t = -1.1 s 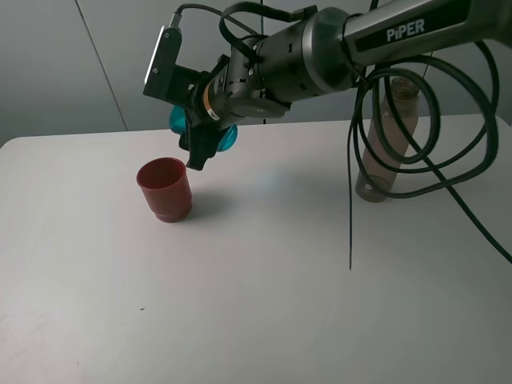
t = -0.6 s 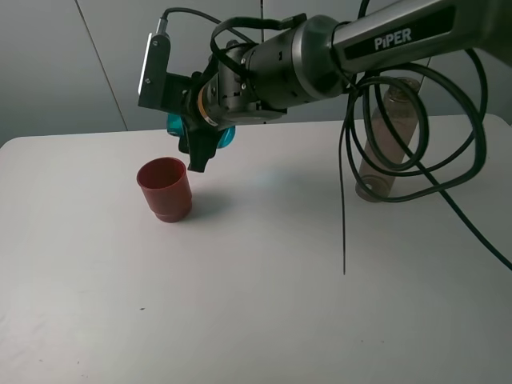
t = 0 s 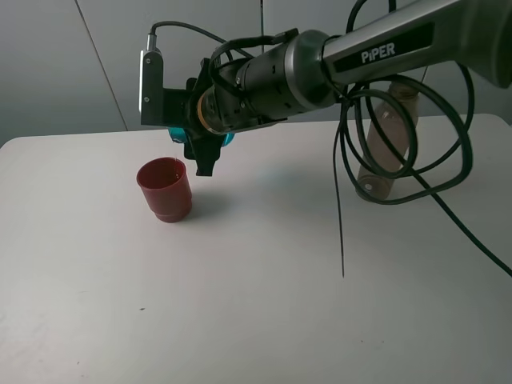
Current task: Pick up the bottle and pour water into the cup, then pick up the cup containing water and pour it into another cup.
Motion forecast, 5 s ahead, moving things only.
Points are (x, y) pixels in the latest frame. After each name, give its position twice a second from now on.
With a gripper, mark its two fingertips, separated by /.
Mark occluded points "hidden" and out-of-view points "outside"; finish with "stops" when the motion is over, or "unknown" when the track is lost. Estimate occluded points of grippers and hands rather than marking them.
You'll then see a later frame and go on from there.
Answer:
teal translucent cup: (200, 127) (197, 122) (196, 118) (195, 114) (194, 112) (193, 110) (192, 108) (185, 105) (187, 103) (197, 104) (207, 105)
black robot gripper: (188, 150)/(190, 104) (186, 148)/(182, 100) (188, 146)/(178, 98) (193, 141)/(176, 94) (194, 139)/(174, 92) (198, 137)/(172, 92) (201, 134)/(169, 91) (197, 131)/(161, 90) (194, 128)/(167, 89) (194, 124)/(187, 87) (194, 121)/(207, 86)

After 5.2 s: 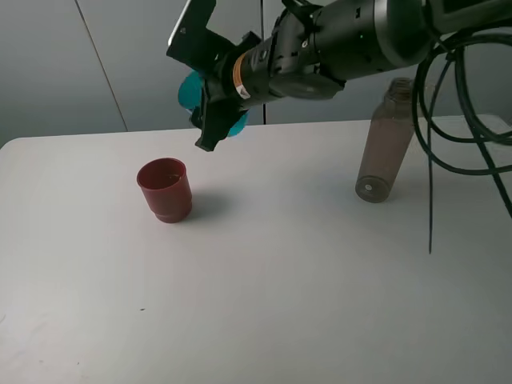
teal translucent cup: (212, 105) (233, 140) (252, 176) (260, 191) (263, 191) stops
black robot gripper: (194, 119)/(217, 85) (214, 151)/(244, 123) (232, 184)/(269, 163) (237, 187)/(277, 168) (233, 171)/(274, 152) (233, 156)/(275, 136) (326, 170)/(358, 142) (378, 178)/(404, 146) outside outside outside

